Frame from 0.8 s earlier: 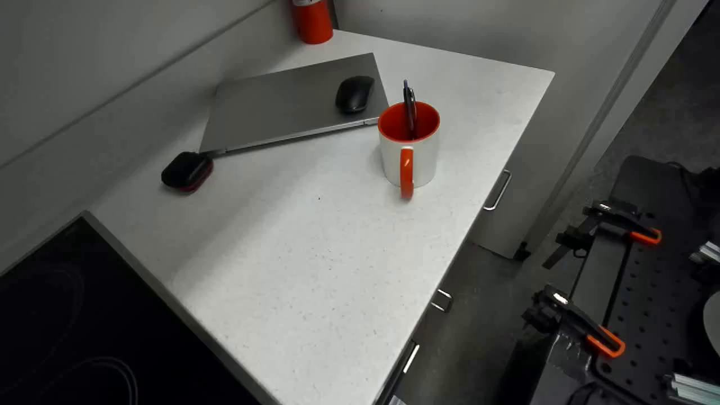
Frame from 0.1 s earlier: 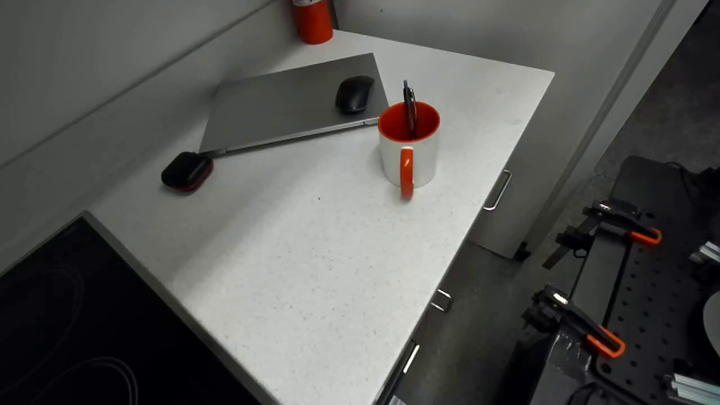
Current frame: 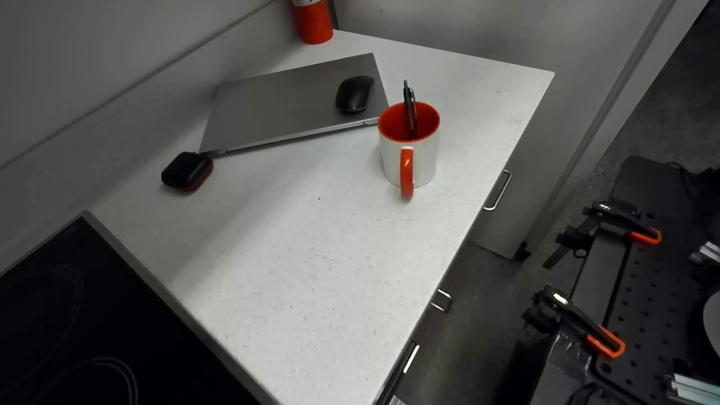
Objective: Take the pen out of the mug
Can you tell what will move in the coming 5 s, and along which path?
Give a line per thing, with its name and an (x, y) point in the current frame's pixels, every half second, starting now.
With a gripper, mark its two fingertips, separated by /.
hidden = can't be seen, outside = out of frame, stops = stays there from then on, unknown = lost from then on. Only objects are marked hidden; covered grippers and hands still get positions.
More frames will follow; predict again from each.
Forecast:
black pen: (412, 124) (412, 124) (412, 124) (412, 124) (412, 124) (412, 123) (411, 117) (409, 110) (414, 94) (461, 41) (474, 68)
black robot gripper: outside outside (440, 17)/(491, 8) (410, 52)/(462, 37) (393, 82)/(445, 67) (384, 93)/(436, 81) (389, 86)/(426, 77) (393, 78)/(417, 74) (397, 72)/(408, 71) outside outside

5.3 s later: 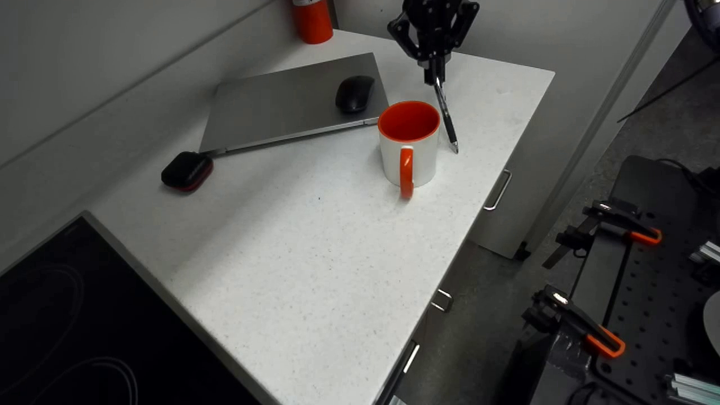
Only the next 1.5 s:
black pen: (446, 113) (430, 110) (436, 118) (436, 118)
black robot gripper: (430, 83)/(440, 81) (418, 88)/(432, 85) (405, 84)/(447, 77) (399, 80)/(452, 71)

